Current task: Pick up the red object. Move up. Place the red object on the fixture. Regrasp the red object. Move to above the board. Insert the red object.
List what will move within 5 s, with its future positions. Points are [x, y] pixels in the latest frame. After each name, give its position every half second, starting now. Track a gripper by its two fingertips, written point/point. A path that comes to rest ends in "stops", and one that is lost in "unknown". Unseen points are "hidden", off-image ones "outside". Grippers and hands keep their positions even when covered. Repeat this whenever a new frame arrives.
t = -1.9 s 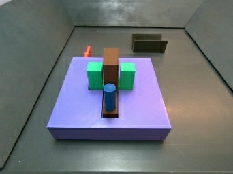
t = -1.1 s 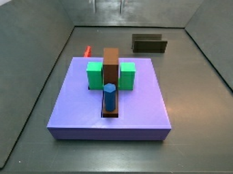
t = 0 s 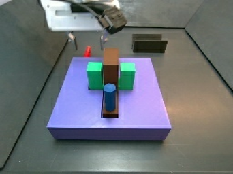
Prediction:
red peg: [87, 53] [87, 53] [87, 53] [87, 53] [87, 53] [87, 53] [82, 54] [82, 54] [85, 53] [84, 45] [90, 39]
gripper: [101, 49]/[76, 50] [95, 58]/[71, 59] [95, 59]/[72, 60] [95, 60]/[71, 61] [94, 61]/[71, 62] [94, 62]/[71, 63] [86, 62]/[76, 62] [87, 62]/[76, 62] [89, 61]/[78, 61] [90, 54]/[79, 54] [94, 45]/[82, 46]

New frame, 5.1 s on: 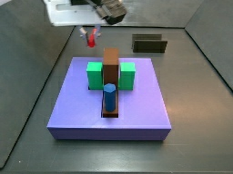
red peg: [92, 38] [108, 28] [122, 24] [132, 24] [140, 23] [147, 30] [151, 36] [151, 38] [153, 38] stops
gripper: [97, 44]/[86, 45] [114, 31]/[103, 32] [128, 27]/[116, 27] [139, 24]/[128, 24] [146, 22]/[135, 23] [153, 30]/[142, 31] [157, 35]/[146, 36] [157, 37]/[146, 38] [159, 36]/[149, 38] [167, 35]/[143, 38] [169, 29]/[145, 33]

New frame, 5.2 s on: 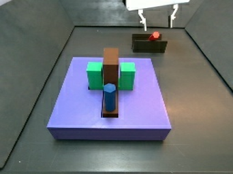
gripper: [170, 26]/[146, 30] [171, 24]/[147, 27] [170, 23]/[147, 26] [169, 24]/[145, 27] [169, 24]/[144, 26] [168, 24]/[144, 27] [170, 27]/[146, 32] [170, 31]/[146, 36] [168, 34]/[145, 38] [167, 35]/[143, 38] [160, 36]/[149, 38]

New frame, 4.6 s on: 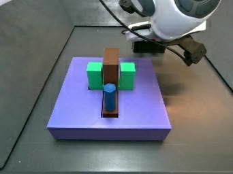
red peg: [153, 38] hidden [154, 38] [155, 37] hidden hidden hidden hidden hidden [115, 10] [115, 20]
gripper: [166, 35]/[143, 38] [160, 36]/[149, 38] [160, 36]/[149, 37] [162, 35]/[151, 36] [168, 17]/[156, 19] outside outside outside outside outside [122, 10]/[105, 10]

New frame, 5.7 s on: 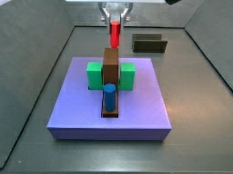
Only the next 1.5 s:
red peg: [115, 35] [112, 38] [113, 44] [114, 49]
gripper: [122, 32]/[107, 32] [120, 35]/[105, 35] [121, 45]/[106, 45] [121, 47]/[106, 47]

